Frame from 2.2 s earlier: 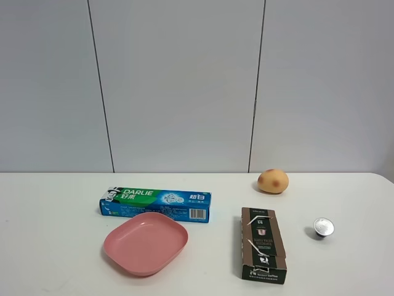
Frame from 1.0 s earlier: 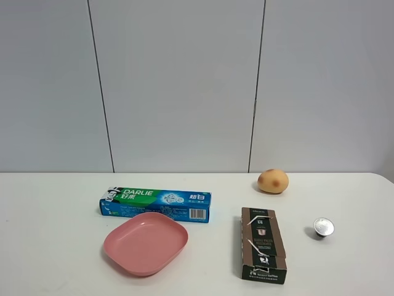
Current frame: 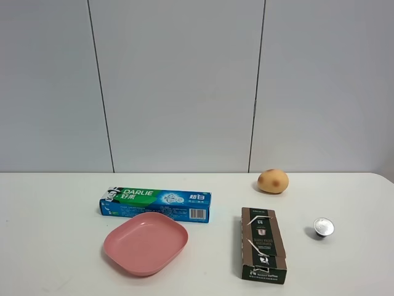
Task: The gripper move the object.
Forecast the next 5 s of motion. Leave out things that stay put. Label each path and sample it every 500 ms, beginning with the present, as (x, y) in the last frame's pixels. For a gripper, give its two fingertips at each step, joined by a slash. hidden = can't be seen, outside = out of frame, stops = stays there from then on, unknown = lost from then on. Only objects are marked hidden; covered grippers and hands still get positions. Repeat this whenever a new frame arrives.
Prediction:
yellow potato with brown spots: (273, 181) (273, 181) (273, 181) (273, 181) (273, 181) (273, 181) (273, 181) (273, 181) (273, 181) (273, 170) (237, 145)
black robot gripper: outside outside outside (308, 94)/(356, 89) (278, 142)/(318, 137) (265, 165)/(303, 162) (259, 177)/(295, 178) (260, 181)/(291, 182) (267, 182)/(286, 181) (267, 171)/(285, 169) (230, 146)/(249, 141)

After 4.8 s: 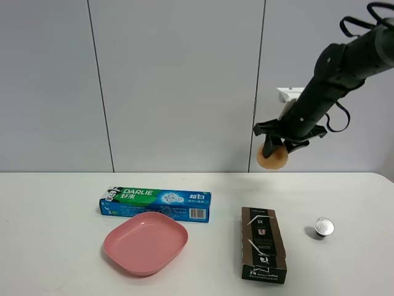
yellow potato with brown spots: (272, 155) (185, 131) (124, 152) (141, 203) (149, 229) (151, 232) (152, 235) stops
black robot gripper: (265, 157)/(285, 153) (179, 132)/(195, 126) (116, 155)/(135, 144) (133, 208)/(151, 195) (142, 233)/(158, 219) (146, 159)/(170, 145) (149, 84)/(182, 71) (206, 64)/(240, 44) (270, 115)/(303, 104) outside outside

